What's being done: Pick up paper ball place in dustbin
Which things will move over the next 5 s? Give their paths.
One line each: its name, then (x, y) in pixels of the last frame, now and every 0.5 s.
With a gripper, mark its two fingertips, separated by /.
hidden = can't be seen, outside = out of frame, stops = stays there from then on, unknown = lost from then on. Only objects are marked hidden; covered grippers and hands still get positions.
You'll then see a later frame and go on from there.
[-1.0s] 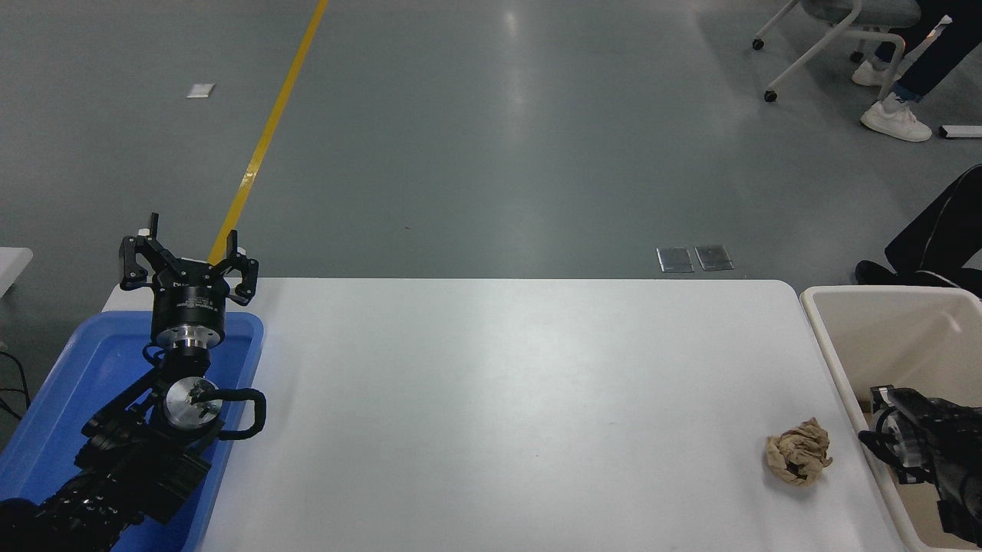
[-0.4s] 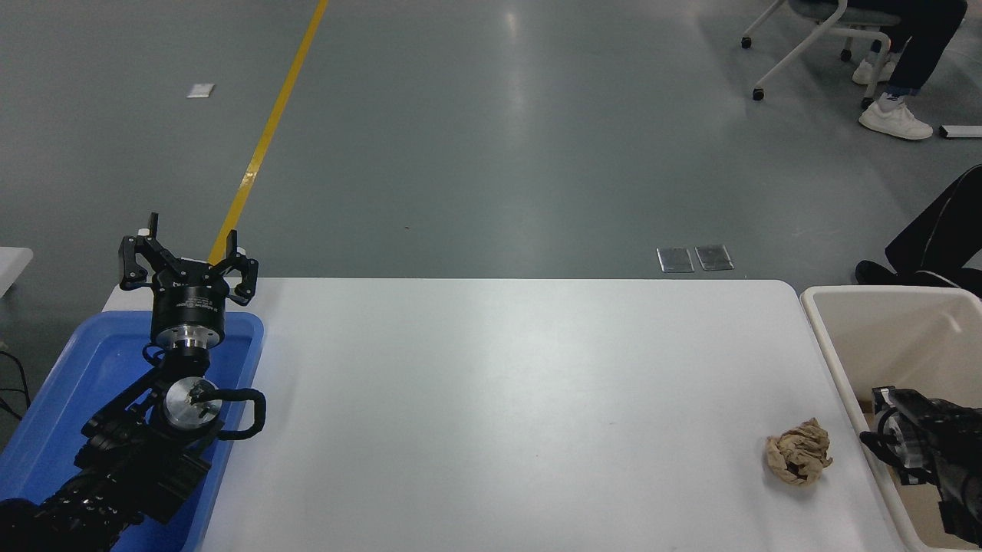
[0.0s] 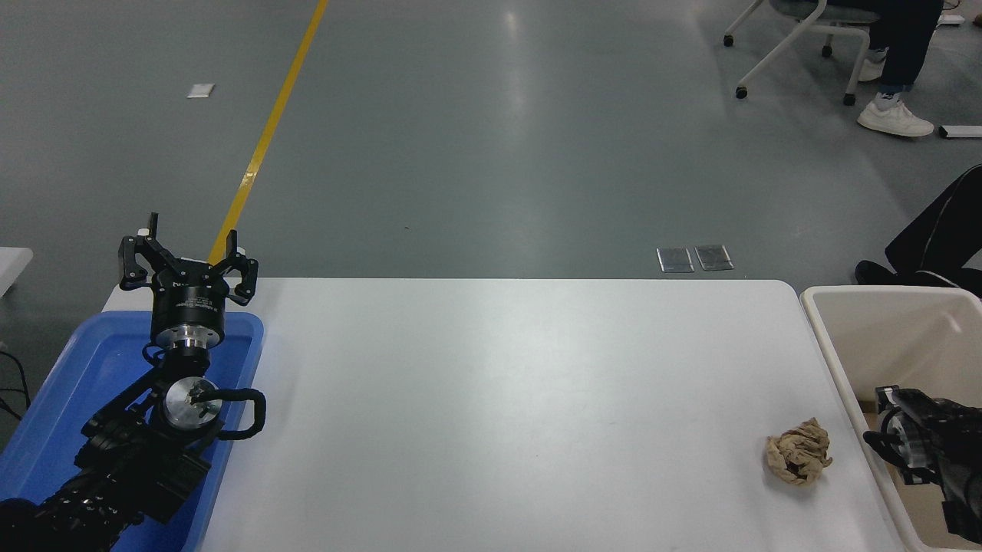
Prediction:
right gripper: (882, 394)/(865, 437) (908, 365)/(893, 410) (898, 321)/(917, 367) (799, 286)/(852, 329) (727, 288)/(807, 320) (709, 306)/(799, 328) (742, 335)/(828, 365) (787, 388)/(861, 431) (783, 429)/(855, 479) (770, 434)/(831, 482) (776, 441)/(817, 477)

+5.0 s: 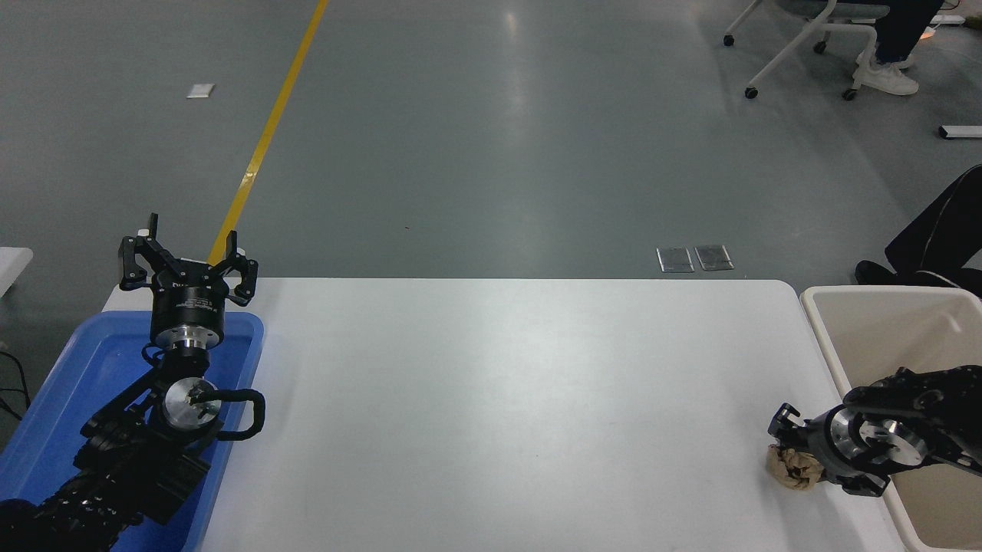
crumpled brown paper ball: (798, 462) (796, 440) (792, 392) (784, 342) (797, 329) (868, 324) (935, 344) (961, 375) (957, 402) hidden hidden
right gripper: (776, 442)/(816, 477) (784, 425)/(806, 450) (789, 374)/(816, 394) (772, 334)/(807, 344) (782, 321)/(820, 332) (859, 313)/(889, 326) (928, 328)/(949, 348) (952, 355)/(968, 386) (942, 368)/(939, 428) (908, 351)/(923, 414) (850, 319)/(901, 374)

